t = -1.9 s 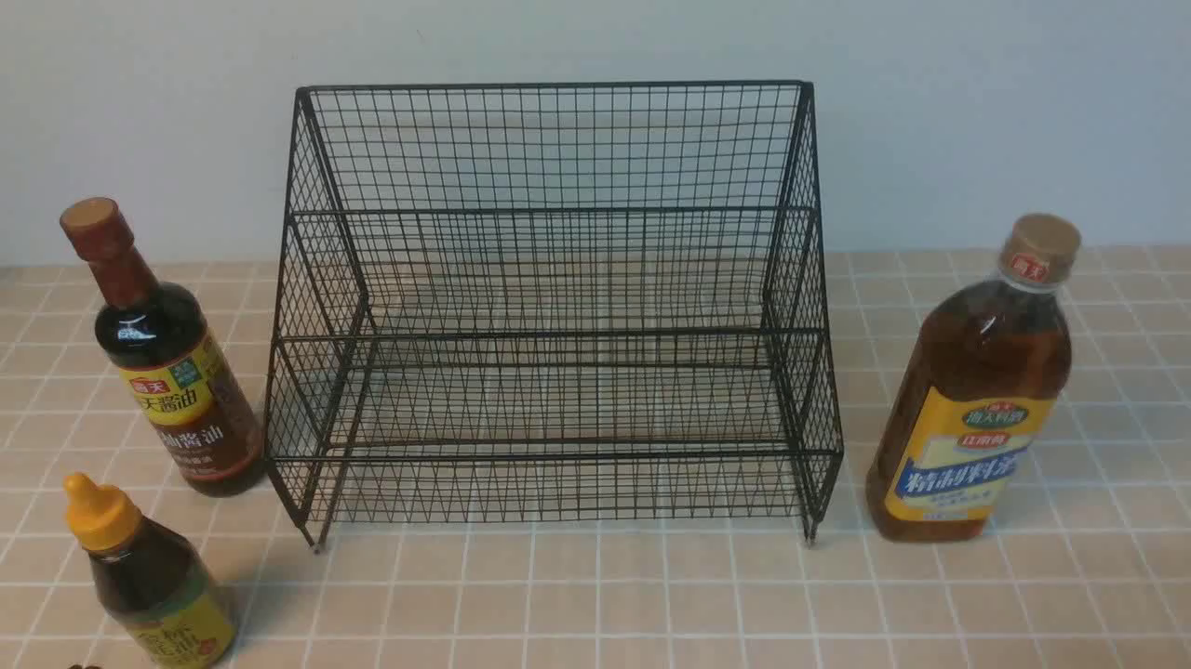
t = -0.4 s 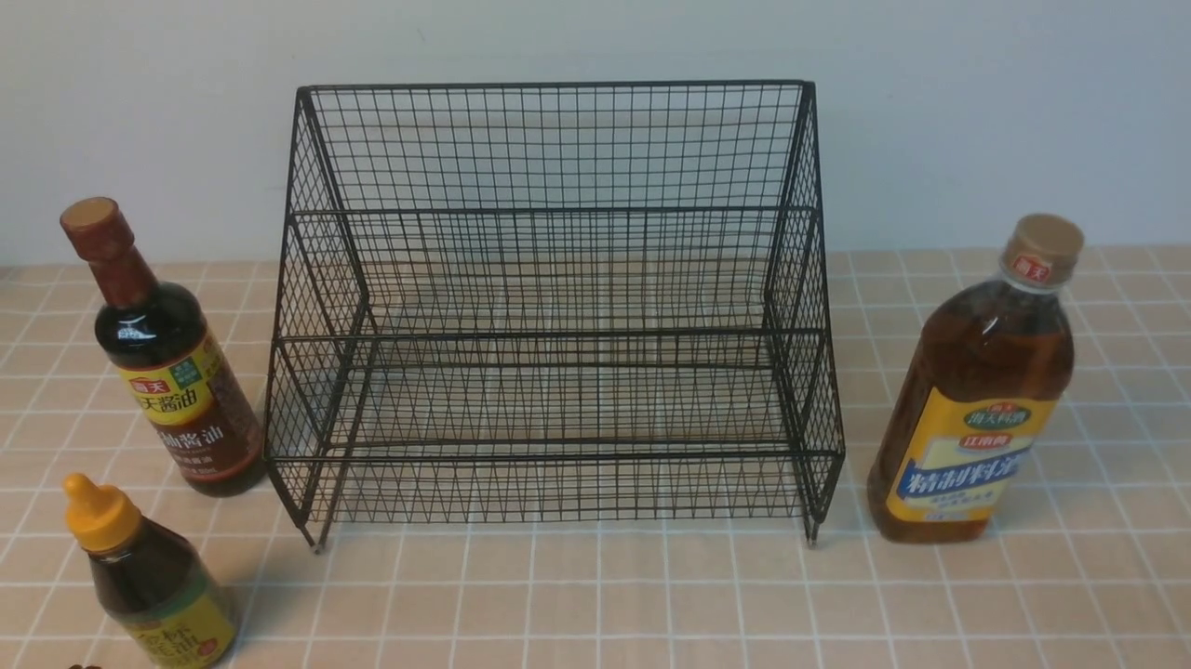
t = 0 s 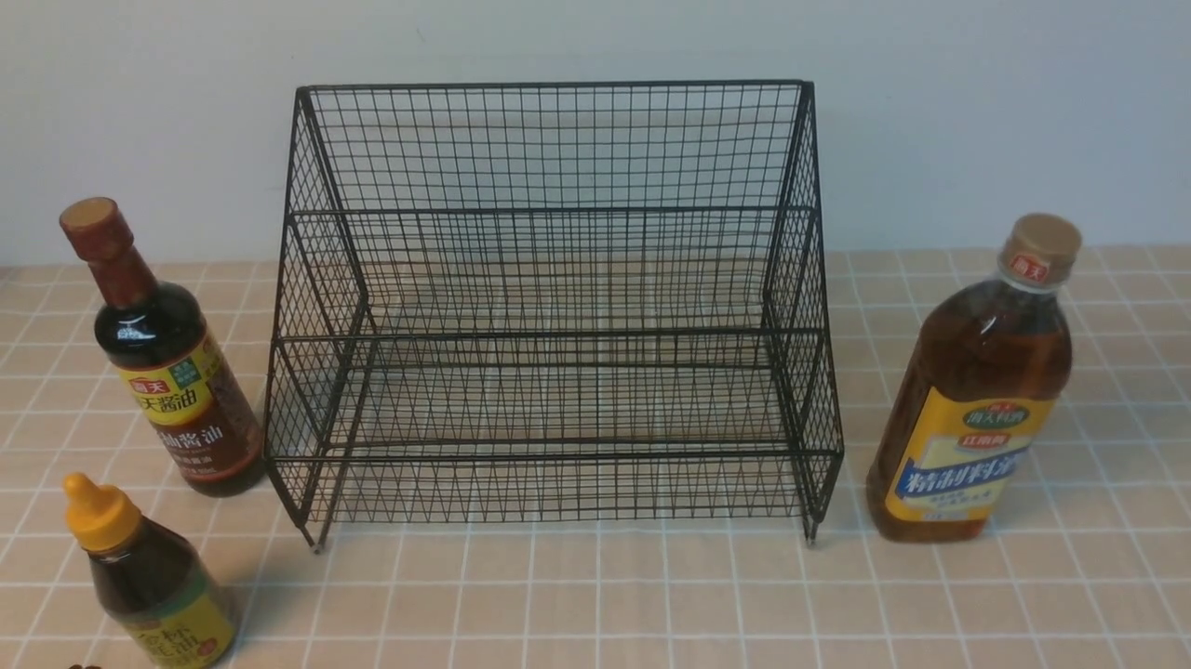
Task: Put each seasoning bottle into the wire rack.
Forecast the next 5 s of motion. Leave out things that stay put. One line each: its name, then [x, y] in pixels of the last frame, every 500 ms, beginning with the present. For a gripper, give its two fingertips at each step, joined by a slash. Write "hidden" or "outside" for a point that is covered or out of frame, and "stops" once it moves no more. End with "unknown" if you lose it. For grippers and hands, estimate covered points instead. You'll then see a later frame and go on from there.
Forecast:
large amber cooking wine bottle: [973, 392] [973, 392] [973, 392] [988, 397] [1006, 236] [968, 127] [847, 155] [737, 189] [700, 256] [679, 269] [676, 269]
robot's right gripper: outside [1116, 158]/[1189, 151] [957, 261]/[1059, 239] [982, 274]/[1031, 258] [1045, 30]/[1102, 1] outside outside [690, 2]/outside [648, 118]/[688, 106] outside outside

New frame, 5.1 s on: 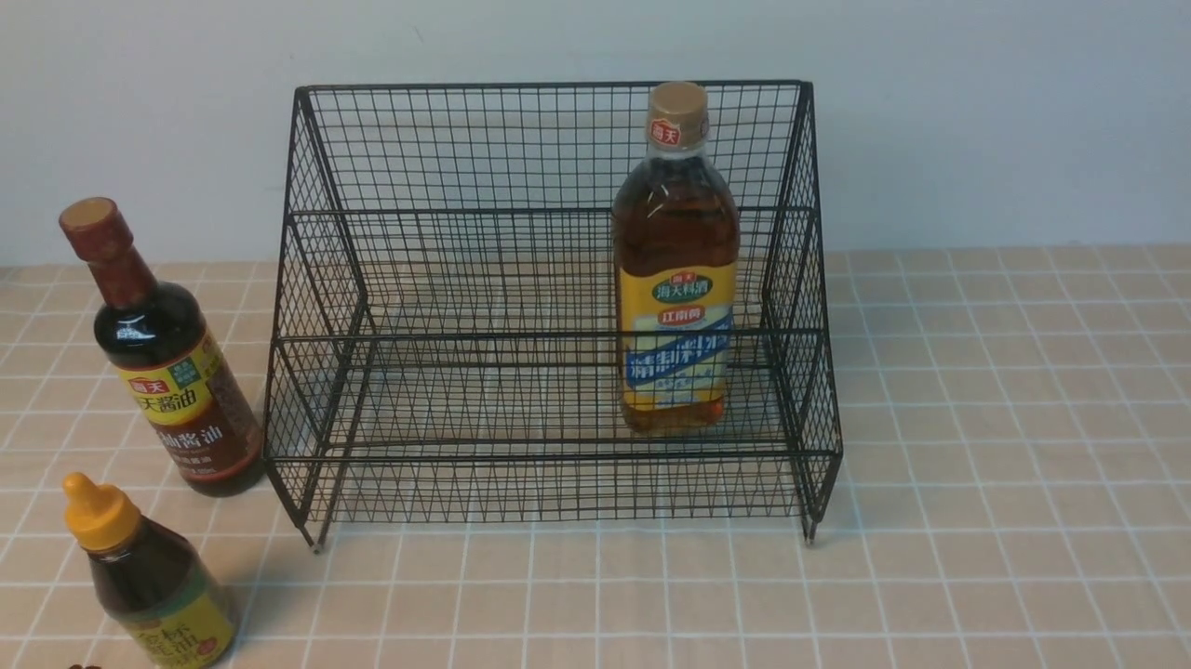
robot's left gripper: outside outside outside outside outside outside outside outside outside/[18, 472] outside/[113, 465] [110, 488]/[159, 486]

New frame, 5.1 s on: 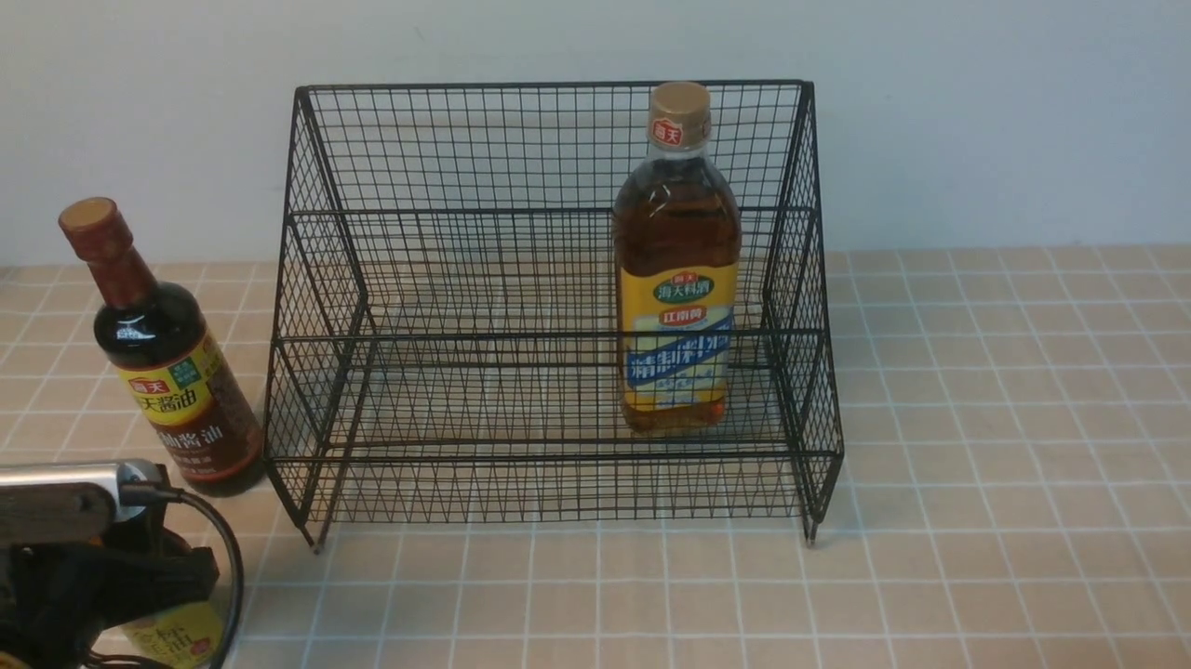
small sauce bottle with yellow cap: [145, 580] [133, 501] [179, 370] [285, 333] [320, 387] [329, 399] [339, 411] stops
dark soy sauce bottle: [169, 362] [169, 362] [169, 362] [169, 362] [169, 362] [169, 362] [169, 362] [169, 362] [169, 362] [169, 362] [121, 261]
robot's left gripper: [112, 485]/[161, 482] [113, 414]/[164, 416] [138, 217]/[193, 226] [272, 205]/[319, 214] [319, 267]/[360, 275] [343, 307]/[384, 310] [303, 261]/[372, 266] [69, 128]/[162, 130] [15, 172]/[104, 164] [74, 215]/[154, 211] [107, 231]/[152, 228]

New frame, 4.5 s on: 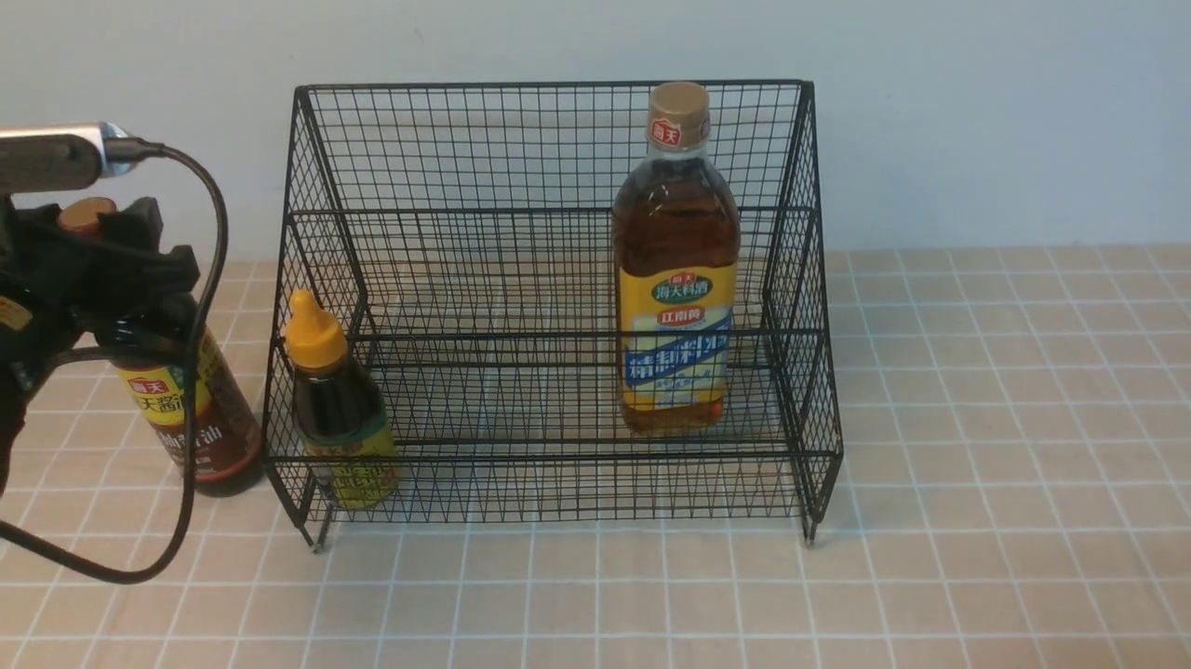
dark soy sauce bottle: [169, 362] [121, 261] [73, 160] [167, 64] [305, 35] [370, 100] [409, 193] [409, 216] [400, 219] stops
robot's left gripper: [74, 215]/[154, 211] [107, 231]/[152, 228] [29, 55]/[84, 56] outside outside outside [418, 56]/[455, 65] [417, 87]/[455, 97] outside outside outside

